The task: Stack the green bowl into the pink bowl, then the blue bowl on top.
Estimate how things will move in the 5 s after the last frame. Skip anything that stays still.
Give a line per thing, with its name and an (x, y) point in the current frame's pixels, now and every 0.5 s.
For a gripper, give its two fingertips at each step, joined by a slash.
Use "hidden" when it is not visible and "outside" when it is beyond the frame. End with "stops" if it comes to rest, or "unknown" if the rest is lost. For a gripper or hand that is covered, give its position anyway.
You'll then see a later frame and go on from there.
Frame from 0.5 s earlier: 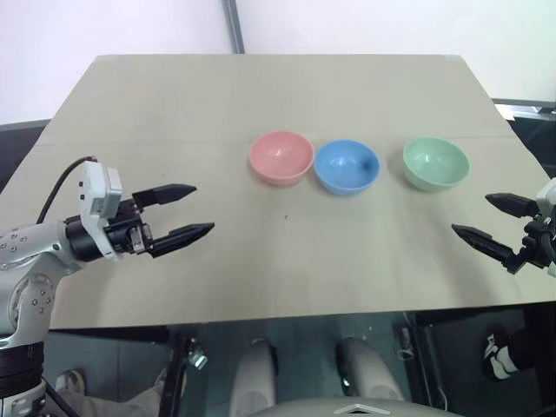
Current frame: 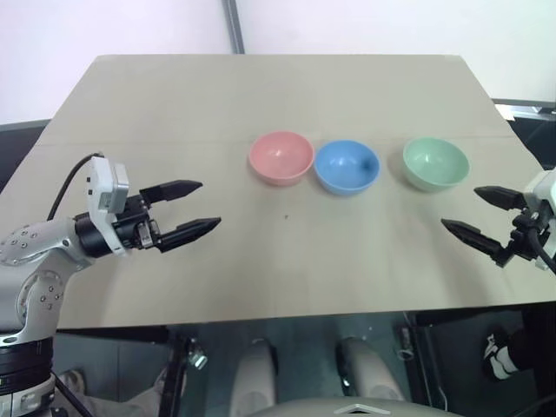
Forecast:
pink bowl: (281, 158) (281, 158) (281, 158) (281, 158) (281, 158) (281, 158) (283, 158) (285, 158) (287, 157) (284, 169) (283, 188)
left gripper: (203, 184)/(222, 219) (206, 196)/(227, 229) (208, 208)/(232, 239) (211, 204)/(236, 234) (226, 193)/(249, 223) (234, 187)/(255, 217) (245, 180)/(260, 211) (262, 171)/(267, 202) (278, 162)/(274, 193) (277, 175)/(274, 194) (273, 176)/(270, 204)
right gripper: (473, 189)/(440, 220) (385, 174)/(362, 208) (297, 159)/(284, 196) (280, 150)/(267, 190) (287, 139)/(269, 180) (321, 141)/(295, 178) (347, 153)/(317, 188) (369, 167)/(338, 204) (392, 181)/(359, 219) (402, 180)/(370, 215) (410, 176)/(379, 207)

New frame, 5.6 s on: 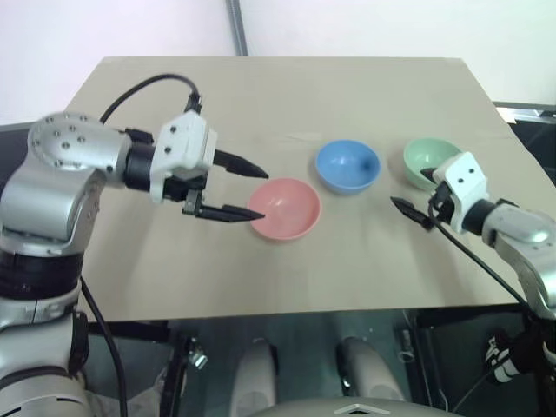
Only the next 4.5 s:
green bowl: (436, 164) (436, 164) (423, 155) (306, 180) (289, 198) (282, 204) stops
blue bowl: (347, 167) (347, 167) (347, 167) (347, 167) (347, 167) (350, 166) (354, 154) (314, 142) (301, 170) (288, 198)
left gripper: (269, 177)/(265, 216) (279, 194)/(285, 231) (264, 183)/(277, 215) (208, 190)/(224, 218) (214, 195)/(224, 227) (215, 190)/(224, 223) (212, 193)/(224, 225) (204, 191)/(217, 221) (206, 188)/(220, 216) (207, 184)/(222, 212)
right gripper: (420, 171)/(390, 197) (421, 174)/(406, 189) (413, 175)/(398, 184) (301, 204)/(289, 215) (333, 148)/(319, 180) (356, 165)/(346, 190) (349, 179)/(341, 188) (321, 175)/(305, 191) (308, 168)/(298, 193) (295, 160)/(291, 196)

